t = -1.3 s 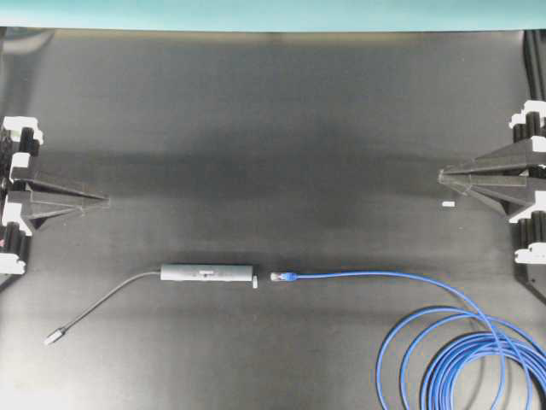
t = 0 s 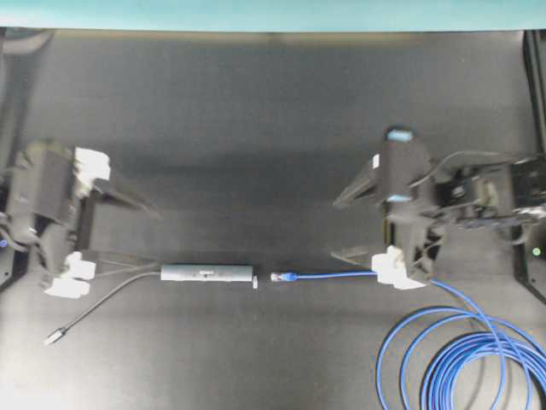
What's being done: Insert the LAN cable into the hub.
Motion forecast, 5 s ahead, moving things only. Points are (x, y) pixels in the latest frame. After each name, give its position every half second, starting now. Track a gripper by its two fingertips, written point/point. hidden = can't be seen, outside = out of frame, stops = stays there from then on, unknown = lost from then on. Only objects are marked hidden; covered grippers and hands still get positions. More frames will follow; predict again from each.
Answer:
silver USB hub: (206, 272) (206, 272) (206, 272) (206, 274) (204, 281) (196, 267) (190, 259) (189, 259) (193, 258) (197, 258) (200, 258)
blue LAN cable plug: (284, 277) (284, 277) (284, 277) (284, 277) (284, 277) (284, 277) (284, 277) (284, 277) (284, 274) (272, 264) (264, 258)
robot's left gripper: (173, 204)/(164, 262) (194, 229)/(188, 276) (216, 240)/(211, 284) (222, 250)/(217, 293) (220, 269)/(218, 288) (219, 252)/(217, 272) (209, 246)/(208, 266) (209, 245)/(208, 266) (210, 246)/(209, 266) (218, 246)/(216, 267) (221, 246)/(219, 267)
robot's right gripper: (329, 253)/(330, 192) (324, 263)/(325, 203) (323, 263)/(325, 204) (323, 267)/(326, 208) (325, 279)/(327, 220) (311, 287)/(312, 232) (288, 295)/(289, 244) (285, 291)/(286, 251) (287, 280)/(287, 267) (278, 270)/(278, 256) (264, 263)/(265, 249)

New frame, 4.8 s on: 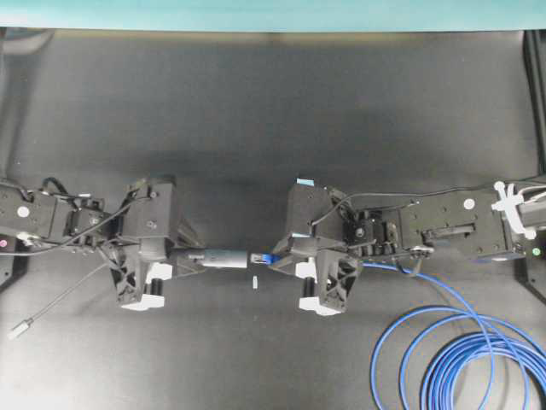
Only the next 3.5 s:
silver USB hub: (200, 258) (201, 258) (202, 257) (206, 258) (208, 259) stops
robot's left gripper: (220, 246)/(218, 267) (221, 247)/(220, 268) (222, 245)/(221, 266) (226, 247)/(225, 268) (229, 246)/(228, 267) (226, 249)/(225, 270) (229, 247)/(228, 268) (234, 248)/(233, 269)

